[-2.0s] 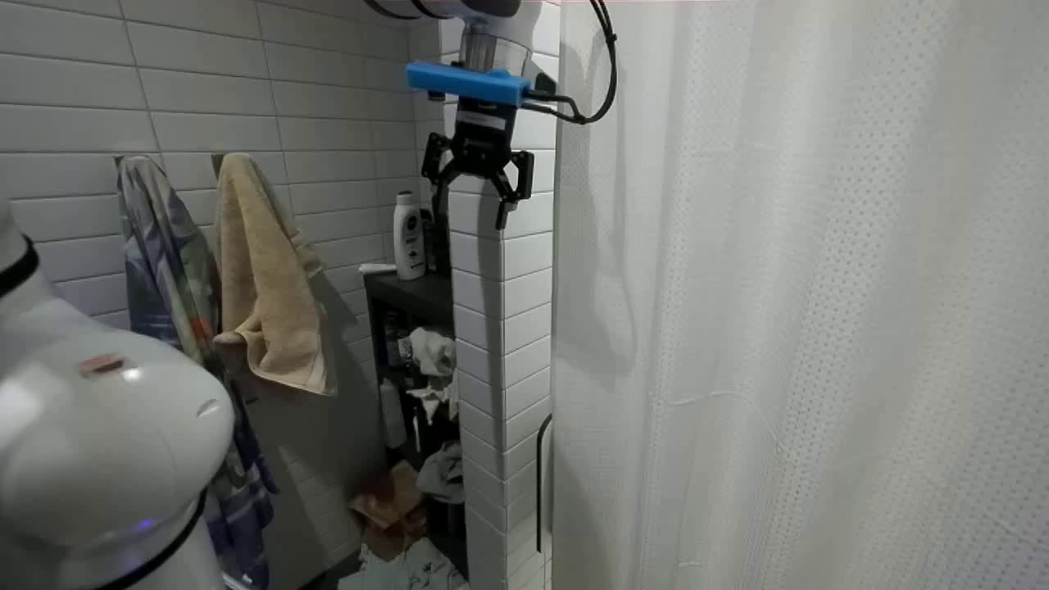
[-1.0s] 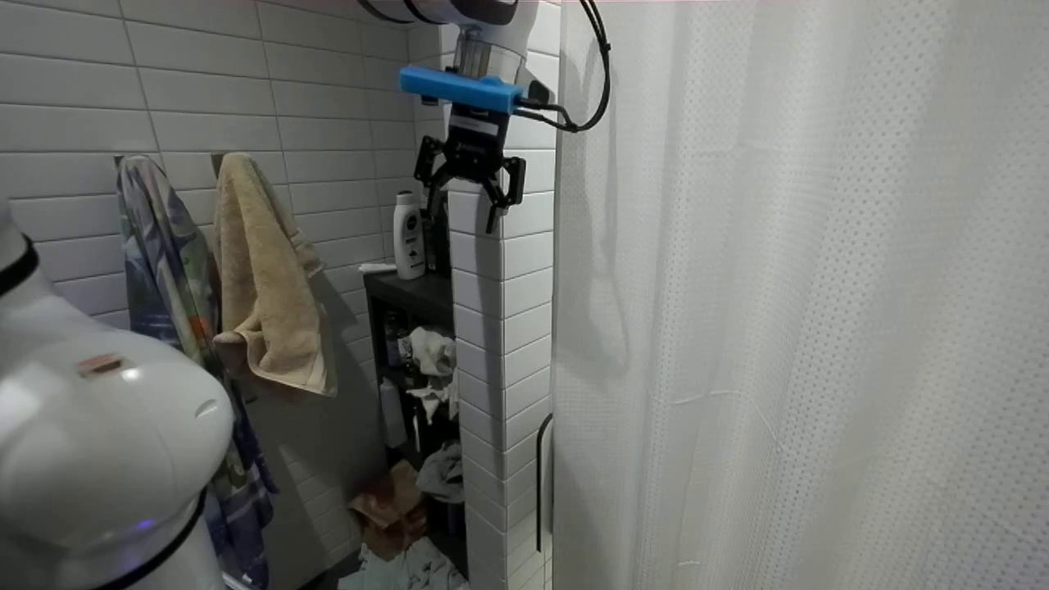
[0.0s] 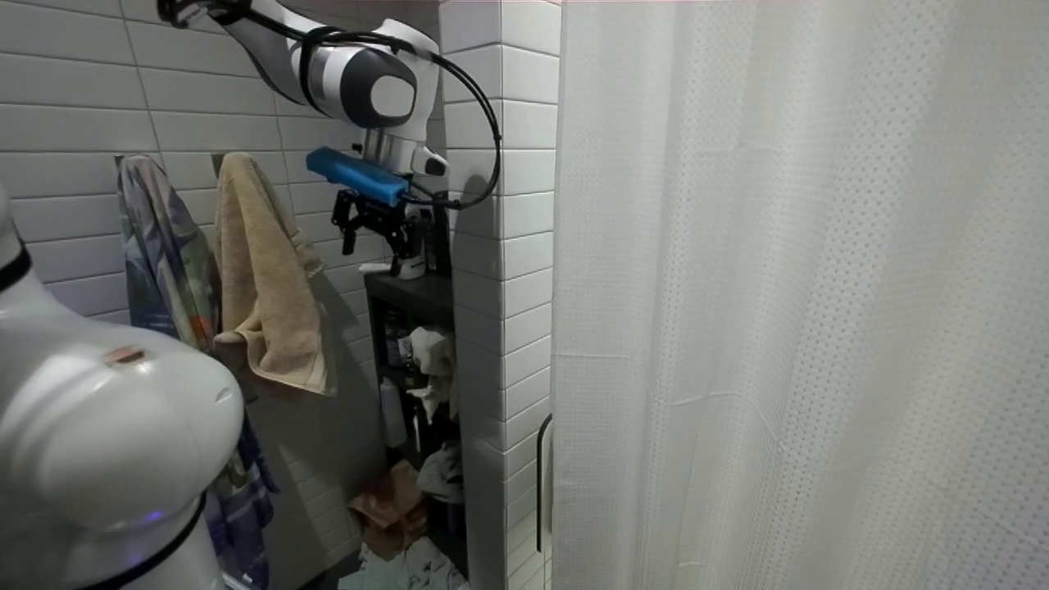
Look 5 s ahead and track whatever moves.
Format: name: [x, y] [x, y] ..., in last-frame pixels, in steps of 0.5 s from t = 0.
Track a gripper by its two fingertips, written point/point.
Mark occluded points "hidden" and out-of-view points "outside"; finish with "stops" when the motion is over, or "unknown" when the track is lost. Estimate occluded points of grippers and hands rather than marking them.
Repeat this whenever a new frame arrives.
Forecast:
gripper: [394, 277]/[351, 258] [407, 286]/[364, 269] [387, 297]/[344, 280] [336, 311]/[289, 297] [368, 327]/[324, 315] [381, 340]/[338, 325] [374, 355]/[330, 343] [360, 373]/[314, 367] stops

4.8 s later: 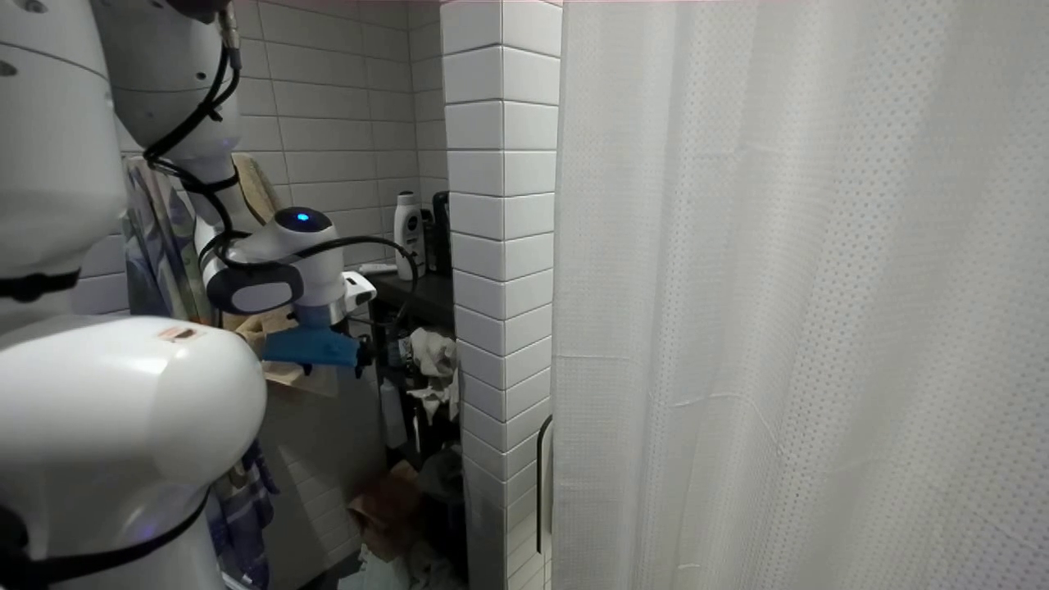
gripper: [358, 376]/[312, 374] [358, 376]/[312, 374] [358, 377]/[312, 374] [364, 379]/[318, 378] [363, 380]/[318, 378] [364, 380]/[319, 379] [378, 381]/[334, 383] [375, 365]/[333, 367] [368, 350]/[327, 356] [358, 331]/[319, 337] [360, 321]/[323, 327]

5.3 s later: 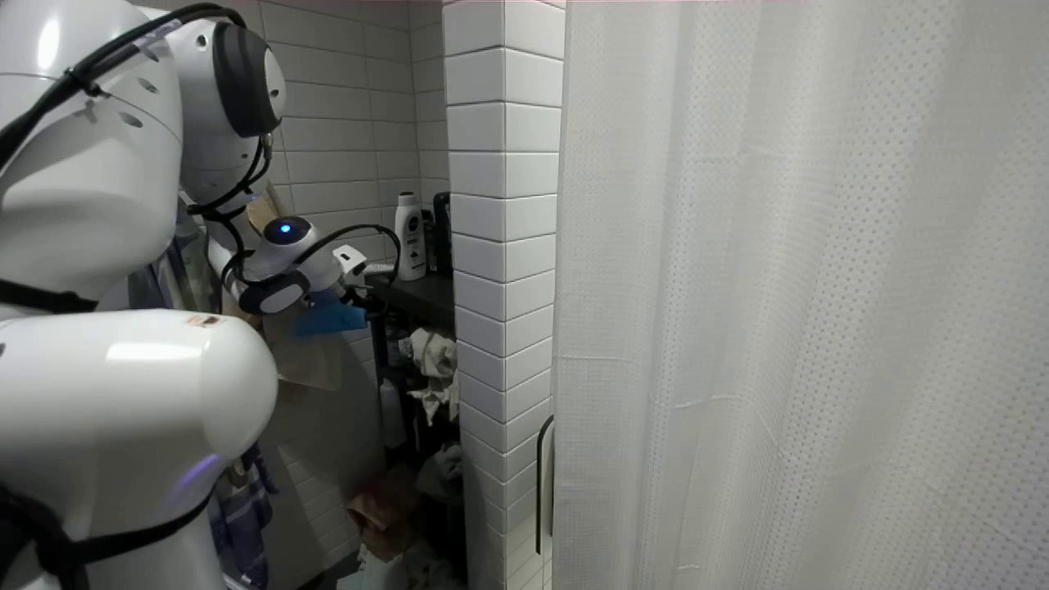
gripper: [376, 321]/[340, 326] [372, 332]/[336, 336] [368, 342]/[332, 345] [368, 344]/[332, 349] [368, 329]/[333, 338] [361, 337]/[327, 347] [369, 356]/[336, 366] [369, 361]/[336, 371] [361, 349]/[329, 360] [363, 350]/[331, 360] [382, 365]/[352, 374]

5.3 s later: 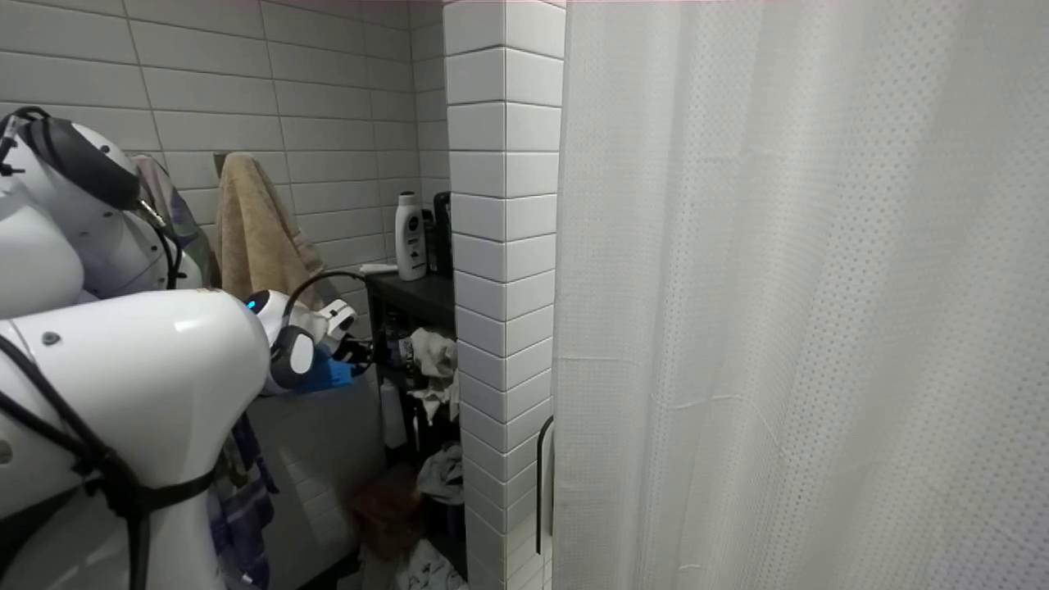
gripper: [392, 364]/[362, 371] [387, 356]/[358, 358] [393, 353]/[365, 353] [394, 350]/[366, 350] [394, 349]/[367, 349] [395, 350]/[368, 349] stops

